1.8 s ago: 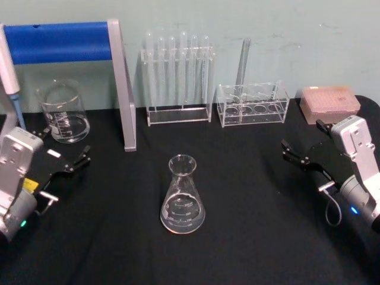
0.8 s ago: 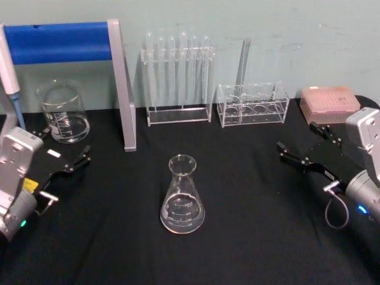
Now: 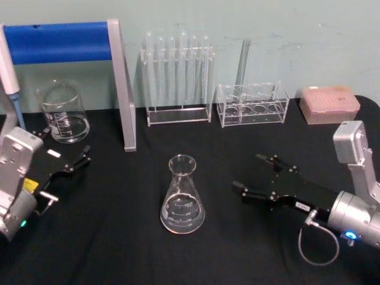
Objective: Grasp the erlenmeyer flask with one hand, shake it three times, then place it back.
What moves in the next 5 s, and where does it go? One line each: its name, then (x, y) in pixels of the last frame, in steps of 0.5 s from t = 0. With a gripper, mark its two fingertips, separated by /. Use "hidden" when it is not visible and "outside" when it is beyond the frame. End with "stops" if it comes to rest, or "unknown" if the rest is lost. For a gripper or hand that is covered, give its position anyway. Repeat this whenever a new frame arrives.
glass erlenmeyer flask: (183, 197) (183, 197) (183, 197) (183, 197) (183, 197) (183, 197) (182, 199) (185, 183) (189, 161) (194, 138) (195, 138)
robot's right gripper: (237, 183)/(260, 157) (209, 195)/(229, 167) (190, 197)/(209, 166) (175, 193)/(194, 162) (166, 187)/(186, 157) (166, 187)/(185, 158) (170, 180)/(181, 163) (172, 176)/(180, 163) (183, 136)/(193, 123) (189, 113)/(200, 100) (189, 114)/(200, 101)

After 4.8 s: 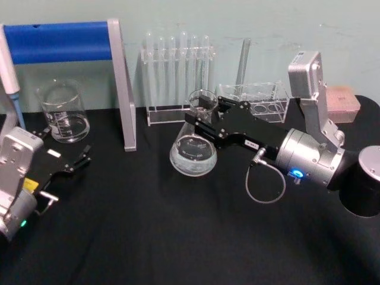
glass erlenmeyer flask: (195, 137) (194, 140) (183, 151) (159, 194) (157, 220) (181, 182) (205, 143) (216, 123) (187, 159) (164, 210) (160, 209)
robot's right gripper: (189, 112)/(201, 100) (188, 115)/(199, 103) (175, 126)/(186, 113) (150, 171)/(158, 152) (147, 201)/(151, 180) (154, 161)/(163, 145) (196, 106)/(210, 97) (209, 97)/(225, 91) (172, 136)/(184, 124) (149, 195)/(155, 175) (147, 200)/(153, 180)

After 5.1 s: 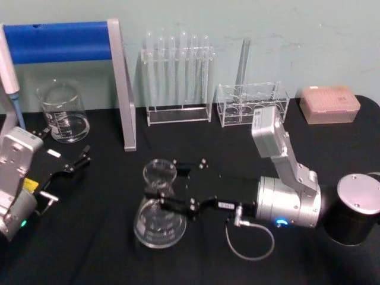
glass erlenmeyer flask: (160, 206) (191, 144) (214, 126) (203, 135) (172, 178) (162, 203) (160, 204) (173, 185) (193, 158) (214, 131) (204, 139)
robot's right gripper: (148, 189)/(155, 170) (181, 121)/(194, 110) (211, 98)/(226, 92) (199, 105)/(214, 97) (159, 157)/(169, 142) (148, 189)/(156, 170) (147, 192)/(154, 171) (161, 150)/(172, 135) (200, 106)/(215, 99) (215, 98)/(231, 93) (199, 107)/(213, 100)

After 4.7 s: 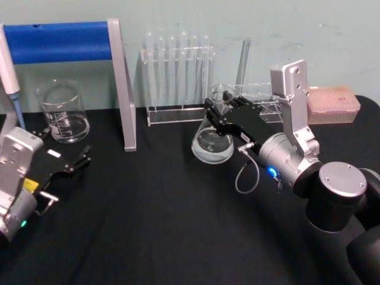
glass erlenmeyer flask: (215, 128) (196, 147) (180, 163) (176, 170) (175, 174) (177, 181) (179, 189) (179, 193) stops
robot's right gripper: (210, 101)/(225, 95) (190, 116)/(204, 107) (169, 143)/(180, 130) (164, 151)/(175, 137) (164, 150)/(176, 136) (166, 160)/(177, 146) (169, 167)/(180, 154) (169, 171)/(180, 159) (169, 173)/(180, 161) (169, 173)/(180, 160) (164, 179)/(184, 155)

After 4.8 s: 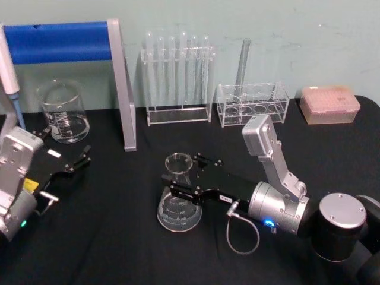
robot's right gripper: (166, 176)/(182, 157) (163, 181)/(186, 154) (163, 181)/(186, 154) (169, 184)/(192, 157) (179, 190)/(201, 162) (198, 188)/(220, 160) (212, 151)/(242, 132) (213, 136)/(247, 123) (212, 143)/(245, 129) stops

